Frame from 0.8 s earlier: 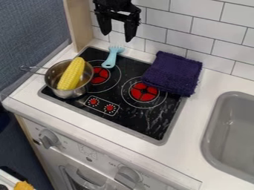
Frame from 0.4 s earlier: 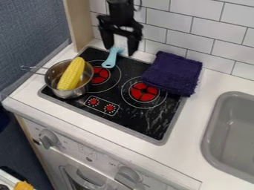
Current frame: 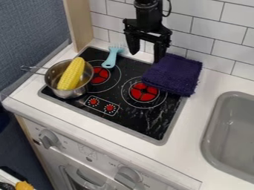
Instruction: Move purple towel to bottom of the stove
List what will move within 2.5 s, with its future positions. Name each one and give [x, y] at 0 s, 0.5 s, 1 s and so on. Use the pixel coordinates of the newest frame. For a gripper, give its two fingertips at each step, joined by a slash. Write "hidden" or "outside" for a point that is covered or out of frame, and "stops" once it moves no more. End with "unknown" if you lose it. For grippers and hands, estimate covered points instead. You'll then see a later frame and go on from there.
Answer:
purple towel: [173, 73] [174, 74] [174, 75] [160, 94] [141, 117] [136, 121]
black gripper: [134, 54]/[158, 63] [151, 64]/[174, 75] [154, 68]/[176, 79] [137, 85]/[159, 99] [116, 106]/[137, 122] [113, 98]/[135, 114]

